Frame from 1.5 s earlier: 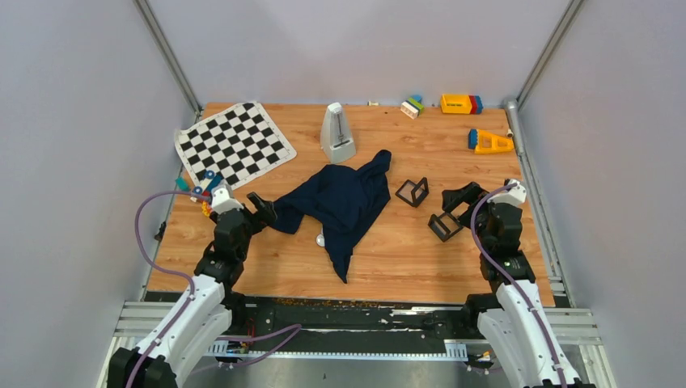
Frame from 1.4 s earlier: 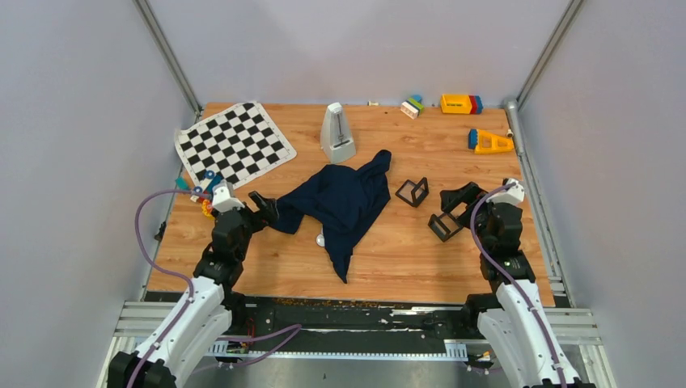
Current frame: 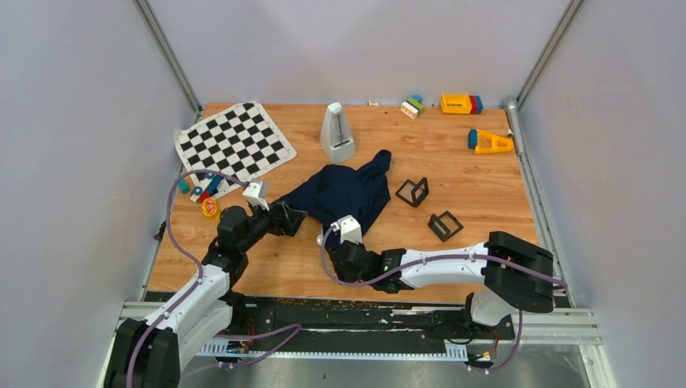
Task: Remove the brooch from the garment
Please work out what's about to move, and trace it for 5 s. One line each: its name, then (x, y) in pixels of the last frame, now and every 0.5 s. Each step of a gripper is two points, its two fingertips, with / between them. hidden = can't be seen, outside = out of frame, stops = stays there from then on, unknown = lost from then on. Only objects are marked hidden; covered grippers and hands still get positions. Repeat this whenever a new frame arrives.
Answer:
navy blue garment: (339, 201) (344, 204) (350, 207) (352, 208) (348, 207) (324, 205) (308, 207) (308, 213) stops
round silver brooch: (322, 240) (345, 238) (367, 235) (374, 236) (376, 235) (391, 225) (370, 223) (363, 223) (364, 220) (370, 219) (370, 219)
robot's left gripper: (285, 207)/(306, 212) (286, 208)/(307, 212) (305, 209)/(323, 219) (330, 217)/(344, 238) (335, 215)/(335, 215) (254, 169)/(254, 169) (208, 146)/(208, 146) (240, 144)/(242, 143) (272, 162)/(300, 161) (329, 205)/(344, 213) (347, 206)/(357, 215)
robot's right gripper: (336, 269)/(348, 263) (351, 230)/(352, 229) (394, 216)/(395, 216) (391, 226)/(392, 225) (397, 224)/(398, 223) (416, 199)/(417, 199) (406, 217)/(406, 217) (391, 221)/(392, 221) (384, 215)/(385, 216) (380, 217)/(401, 222) (378, 224)/(394, 227)

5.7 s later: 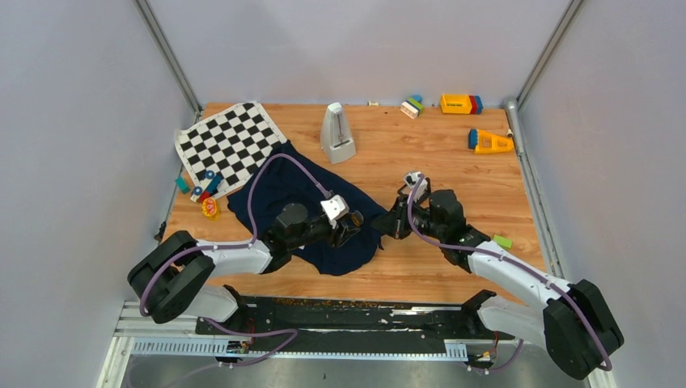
robot's left gripper: (352, 215)/(360, 228) (347, 213)/(359, 224) (355, 216)/(368, 222) (343, 214)/(355, 217) (339, 216)/(350, 219) (350, 215)/(361, 220) (353, 215)/(360, 219) (355, 216)/(355, 216) (352, 218)/(352, 218) (346, 216)/(351, 218) (344, 217)/(354, 223)
robot's right gripper: (371, 223)/(372, 223) (369, 228)/(369, 227) (367, 230)/(368, 229) (369, 227)/(369, 227) (369, 226)/(370, 226) (369, 227)/(370, 226) (369, 227)/(369, 227) (368, 229)/(369, 228) (381, 223)/(382, 223) (372, 229)/(373, 229) (365, 237)/(365, 236)

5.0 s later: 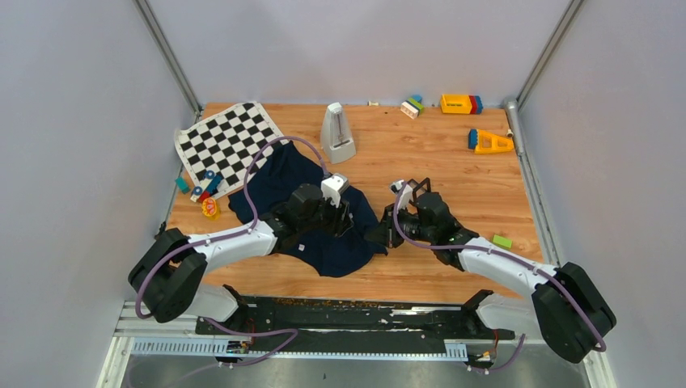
navy blue garment: (307, 211) (305, 211) (305, 211) (302, 210) (302, 209) (309, 215) (316, 223) stops
round silver brooch: (350, 218) (347, 218) (346, 215) (331, 205) (329, 201) (339, 207) (347, 215) stops
robot's left gripper: (344, 217)/(353, 223) (343, 219)/(347, 221) (345, 218)/(345, 218) (325, 205)/(325, 205) (325, 202)/(325, 202) (337, 209)/(337, 209) (345, 217)/(345, 217) stops
robot's right gripper: (364, 237)/(365, 237) (360, 240)/(361, 239) (357, 242)/(358, 242) (348, 249)/(350, 248) (341, 229)/(354, 219) (348, 212)/(358, 204) (350, 218)/(353, 212) (349, 222)/(350, 218) stops

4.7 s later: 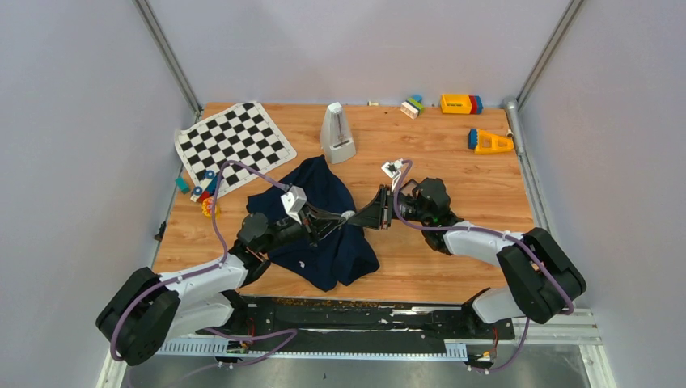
round silver brooch: (347, 215) (348, 212) (340, 207) (335, 207) (339, 208) (344, 211) (349, 214) (351, 217) stops
robot's left gripper: (346, 219)/(346, 219) (347, 216)/(347, 216) (337, 210)/(337, 210) (332, 210)/(332, 210) (337, 210)/(337, 210) (337, 208)/(337, 208) (346, 214)/(346, 214) (348, 220)/(348, 220) stops
robot's right gripper: (347, 219)/(348, 218) (348, 219)/(350, 216) (345, 221)/(353, 214) (338, 225)/(339, 225) (366, 203)/(368, 203) (352, 215)/(367, 209) (351, 228)/(357, 217) (351, 231)/(355, 222) (352, 231)/(354, 224) (352, 229)/(354, 225) (352, 225)/(353, 222)

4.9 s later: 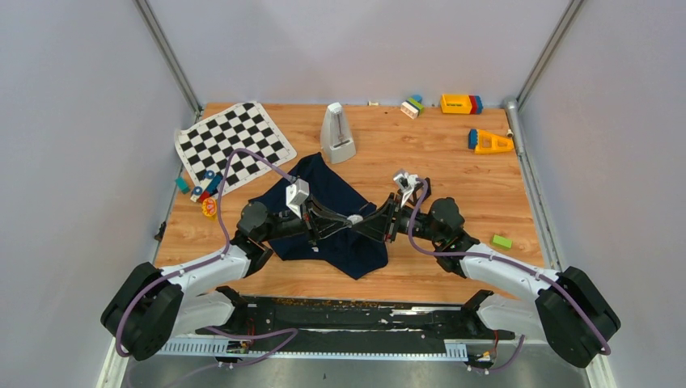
navy blue garment: (324, 218) (324, 218) (324, 218) (324, 218) (323, 218) (323, 218) (291, 205) (288, 203) stops
round silver brooch: (355, 220) (355, 218) (356, 217) (356, 217) (360, 222) (373, 231) (330, 210) hidden hidden hidden hidden
black hinged display box: (413, 192) (413, 192) (413, 192) (413, 192) (413, 192) (413, 192) (413, 192) (413, 192) (408, 197) (392, 213) (376, 230)
robot's left gripper: (352, 223)/(352, 223) (353, 222)/(353, 222) (354, 221)/(354, 221) (354, 221)/(354, 221) (357, 223)/(357, 223) (374, 230)/(374, 230) (326, 210)/(326, 210) (343, 216)/(343, 216) (346, 212)/(346, 212) (350, 217)/(350, 217) (356, 233)/(356, 233)
robot's right gripper: (352, 225)/(354, 222) (352, 223)/(354, 221) (354, 221)/(356, 219) (355, 220)/(357, 219) (375, 203)/(386, 197) (419, 182)/(436, 193) (418, 185)/(429, 194) (416, 185)/(427, 194) (416, 186)/(419, 189) (397, 196)/(400, 197) (377, 229)/(380, 229)

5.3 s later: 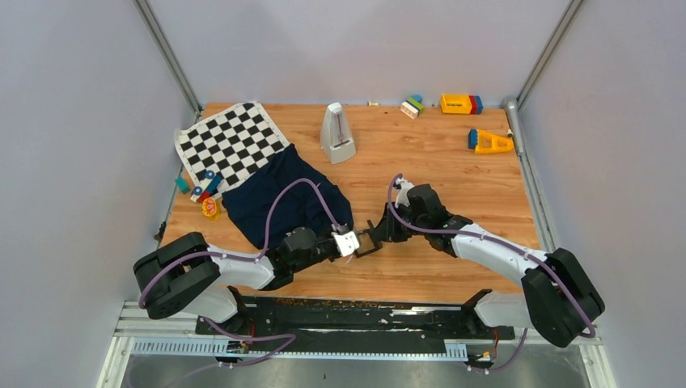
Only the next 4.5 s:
round silver brooch: hidden hidden hidden hidden hidden (370, 242) hidden hidden hidden (412, 200)
black hinged display box: (368, 239) (368, 238) (368, 238) (368, 237) (369, 237) (370, 237) (377, 236) (387, 221) (392, 203) (410, 201)
robot's left gripper: (357, 233)/(357, 233) (362, 235)/(362, 235) (361, 236)/(361, 236) (369, 240)/(370, 248) (367, 236)/(371, 246) (351, 227)/(351, 227) (347, 228)/(347, 228) (343, 219)/(343, 219) (311, 202)/(318, 206) (279, 197)/(297, 199)
robot's right gripper: (371, 235)/(374, 235) (371, 235)/(373, 235) (371, 235)/(373, 234) (374, 232)/(377, 232) (373, 232)/(381, 231) (375, 232)/(378, 232) (369, 239)/(372, 238) (385, 217)/(388, 217) (379, 201)/(396, 203) (318, 232)/(336, 226)

